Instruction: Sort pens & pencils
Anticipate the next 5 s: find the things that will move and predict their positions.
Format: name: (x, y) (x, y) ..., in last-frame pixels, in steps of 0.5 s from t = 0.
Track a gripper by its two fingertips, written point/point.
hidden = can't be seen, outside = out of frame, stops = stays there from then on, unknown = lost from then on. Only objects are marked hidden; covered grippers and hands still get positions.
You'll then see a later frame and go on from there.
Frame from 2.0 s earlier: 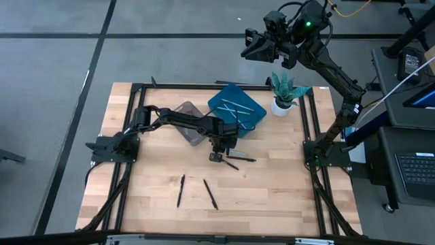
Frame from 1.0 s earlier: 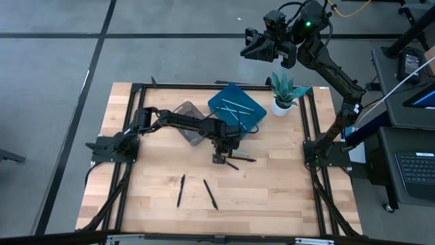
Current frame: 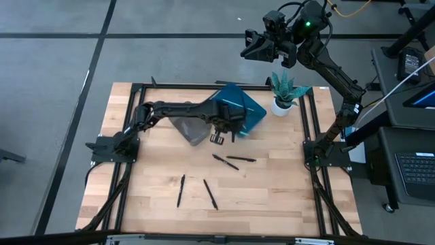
light green pencil: (233, 131) (235, 114) stops
robot's left gripper: (226, 126)/(226, 127) (228, 110)/(228, 110) (230, 109)/(230, 109) (230, 109)/(230, 109) (231, 110)/(230, 110) (232, 110)/(231, 112) (230, 107)/(229, 109) (216, 122)/(215, 125) (202, 157)/(201, 159) (189, 173)/(190, 176) (165, 162)/(167, 164)
robot's right gripper: (245, 57)/(242, 55) (245, 56)/(242, 54) (244, 55)/(241, 53) (242, 55)/(240, 54) (241, 56)/(239, 54) (242, 56)/(239, 54) (242, 53)/(239, 52) (244, 46)/(242, 44) (246, 47)/(243, 46) (247, 71)/(244, 70) (248, 121)/(245, 121)

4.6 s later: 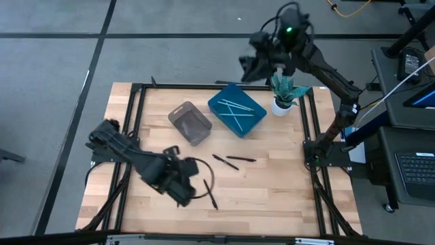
black pen: (241, 159) (241, 159) (241, 159) (241, 159) (241, 159) (241, 159) (240, 159) (239, 159) (237, 159) (237, 159) (232, 158)
robot's left gripper: (187, 170)/(187, 173) (162, 159)/(164, 162) (156, 148)/(157, 150) (157, 145)/(158, 147) stops
robot's right gripper: (246, 82)/(243, 82) (249, 129)/(246, 129) (249, 139)/(249, 137) (248, 155)/(248, 152) (249, 151)/(249, 148) (247, 159)/(246, 156) (246, 160)/(245, 158) (243, 160)/(243, 158) (243, 163)/(243, 160) (243, 161)/(243, 161) (239, 160)/(238, 159)

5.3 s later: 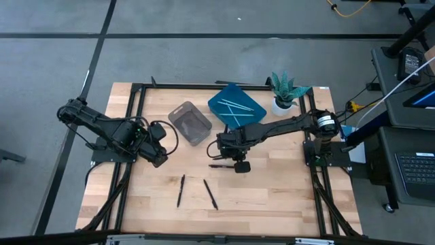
black pen: (228, 157) (218, 147) (208, 137) (203, 126) (197, 115) (193, 105) (192, 98) (192, 96) (190, 96) stops
robot's left gripper: (157, 143)/(159, 146) (157, 143)/(159, 145) (157, 143)/(159, 145) (157, 126)/(158, 128) (165, 110)/(166, 112) (160, 95)/(161, 97) (170, 96)/(171, 97) (170, 94)/(171, 95) (173, 97)/(174, 98) (178, 97)/(178, 99) (181, 97)/(182, 99)
robot's right gripper: (234, 158)/(234, 157) (225, 144)/(225, 144) (212, 140)/(212, 139) (206, 129)/(206, 128) (200, 116)/(200, 115) (198, 109)/(198, 108) (197, 100)/(197, 100) (192, 98)/(192, 98) stops

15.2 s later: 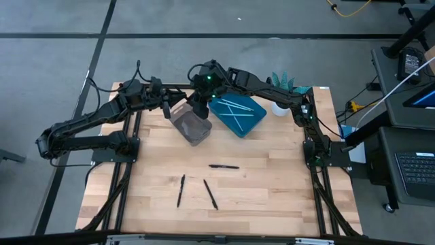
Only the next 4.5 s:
black pen: (185, 96) (185, 96) (185, 96) (185, 96) (184, 98) (182, 107) (179, 115) (184, 120) (187, 122) (189, 121)
robot's left gripper: (186, 93)/(186, 94) (186, 93)/(186, 94) (186, 93)/(186, 94) (186, 94)/(186, 95) (186, 95)/(186, 96) (185, 106)/(186, 106) (177, 113)/(177, 113) (186, 119)/(187, 119) (185, 122)/(186, 121) (189, 121)/(190, 121)
robot's right gripper: (186, 106)/(186, 105) (186, 107)/(186, 104) (186, 107)/(186, 104) (188, 105)/(189, 103) (194, 101)/(195, 99) (200, 95)/(201, 93) (207, 91)/(208, 88) (219, 75)/(220, 73) (230, 73)/(232, 71) (232, 74)/(233, 73)

